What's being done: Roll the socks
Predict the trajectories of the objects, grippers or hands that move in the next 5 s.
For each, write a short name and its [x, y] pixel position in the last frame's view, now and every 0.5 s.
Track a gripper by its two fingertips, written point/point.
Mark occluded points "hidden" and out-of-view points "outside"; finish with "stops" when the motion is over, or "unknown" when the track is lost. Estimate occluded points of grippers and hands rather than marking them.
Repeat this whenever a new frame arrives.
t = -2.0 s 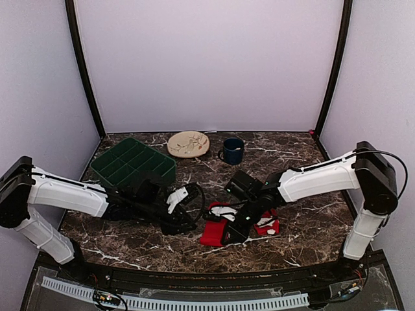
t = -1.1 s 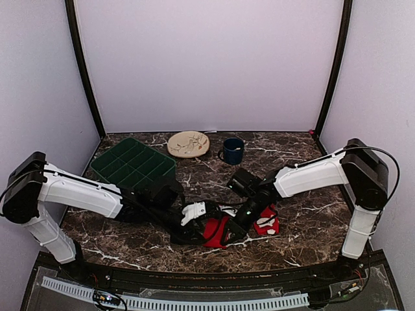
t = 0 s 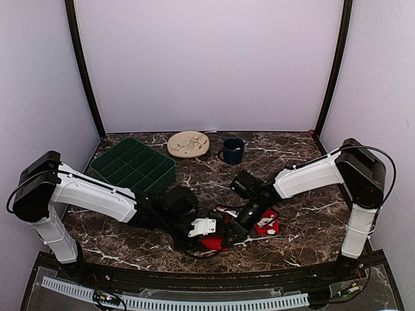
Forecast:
robot's left gripper: [207, 236]/[206, 250] [211, 238]/[209, 252] [210, 242]/[209, 251] [211, 247]/[211, 249] stops
robot's right gripper: [223, 246]/[223, 246] [223, 246]/[223, 246] [223, 247]/[223, 247] [224, 249]/[226, 248] [228, 245]/[231, 244] [230, 241]/[234, 240] [237, 231]/[242, 228] [232, 239]/[238, 232] [224, 250]/[230, 239] [223, 251]/[227, 239] [221, 252]/[225, 242]

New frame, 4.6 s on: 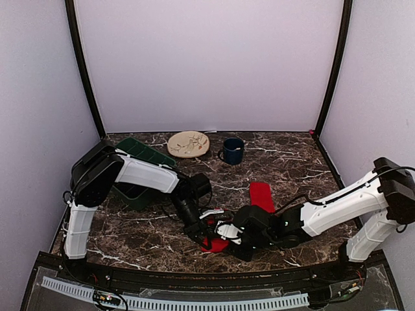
red sock: [218, 231] [217, 231] [217, 231] [217, 231] [218, 229] [220, 231] [222, 234] [224, 234] [224, 236] [224, 238] [224, 239]
robot's left gripper: [209, 248]/[209, 249] [209, 249]/[209, 249] [209, 248]/[209, 250] [208, 247]/[209, 249] [205, 238]/[206, 241] [205, 229]/[207, 234] [202, 223]/[205, 231] [194, 216]/[198, 225] [205, 223]/[206, 237] [211, 235]/[210, 250] [215, 241]/[213, 255]
robot's right gripper: [223, 251]/[227, 240] [221, 252]/[224, 242] [221, 249]/[221, 246] [220, 250]/[221, 249] [222, 245]/[222, 244] [223, 246]/[223, 246] [225, 248]/[225, 247] [227, 248]/[227, 248] [228, 248]/[228, 248] [227, 250]/[227, 250] [228, 253]/[228, 253]

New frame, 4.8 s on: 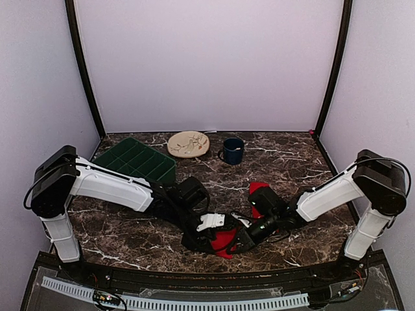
robot's left gripper: [215, 239]/[213, 253] [215, 244]/[213, 256] [216, 247]/[214, 255] [216, 250]/[216, 254] [211, 247]/[210, 250] [213, 249]/[212, 252] [216, 253]/[216, 255] stops
robot's right gripper: [227, 252]/[228, 252] [228, 253]/[229, 253] [229, 253]/[229, 253] [228, 254]/[231, 253] [233, 250]/[237, 250] [240, 240]/[244, 238] [240, 249]/[246, 243] [229, 261]/[235, 250] [226, 260]/[233, 247] [227, 259]/[231, 250] [228, 256]/[228, 254]

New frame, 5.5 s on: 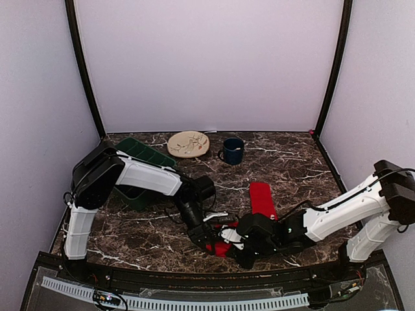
robot's left gripper: [211, 250]/[212, 253] [206, 244]/[208, 248] [200, 233]/[202, 237] [194, 224]/[197, 229] [202, 226]/[205, 235] [207, 232]/[208, 244] [213, 238]/[212, 251] [217, 243]/[215, 256] [217, 246]/[215, 255] stops
robot's right gripper: [226, 254]/[227, 253] [226, 253]/[227, 252] [227, 253]/[228, 252] [230, 250]/[231, 250] [230, 252]/[231, 252] [230, 254]/[230, 253] [230, 254]/[230, 254] [230, 255]/[230, 255] [230, 255]/[230, 255] [230, 256]/[232, 255] [233, 254]/[237, 253]

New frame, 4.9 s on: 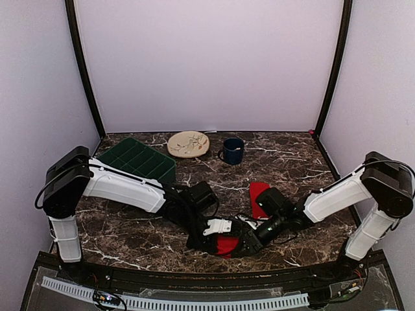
robot's left gripper: [217, 249]/[216, 252] [217, 251]/[216, 254] [217, 252]/[216, 255] [215, 254]/[215, 255] [215, 254]/[215, 256] [215, 254]/[215, 256] [215, 254]/[215, 256] [214, 253]/[214, 256] [211, 251]/[212, 254] [207, 244]/[209, 247] [199, 237]/[201, 241]
robot's right gripper: [233, 255]/[237, 253] [241, 247]/[246, 246] [246, 242]/[252, 237] [234, 252]/[240, 242] [228, 259]/[234, 246] [226, 261]/[231, 250] [227, 259]/[229, 253] [227, 256]/[228, 254] stops

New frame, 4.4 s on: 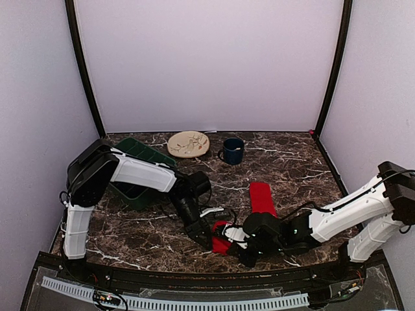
red sock: [222, 238] [222, 238] [221, 238] [220, 238] [215, 242] [214, 244] [212, 245] stops
robot's left gripper: [208, 244]/[209, 248] [200, 238]/[203, 242] [190, 230]/[194, 236] [186, 220]/[191, 228] [191, 223]/[195, 234] [197, 233]/[199, 247] [203, 242]/[203, 258] [203, 246]/[202, 261] [203, 247]/[202, 260] [203, 252]/[202, 258] [203, 253]/[202, 256]
robot's right gripper: [227, 252]/[228, 251] [228, 254]/[228, 253] [226, 255]/[226, 253] [225, 249]/[225, 248] [223, 255]/[223, 254] [221, 255]/[221, 254] [219, 254]/[219, 254] [217, 255]/[218, 254] [216, 255]/[217, 255] [215, 255]/[216, 254] [218, 252]/[219, 250]

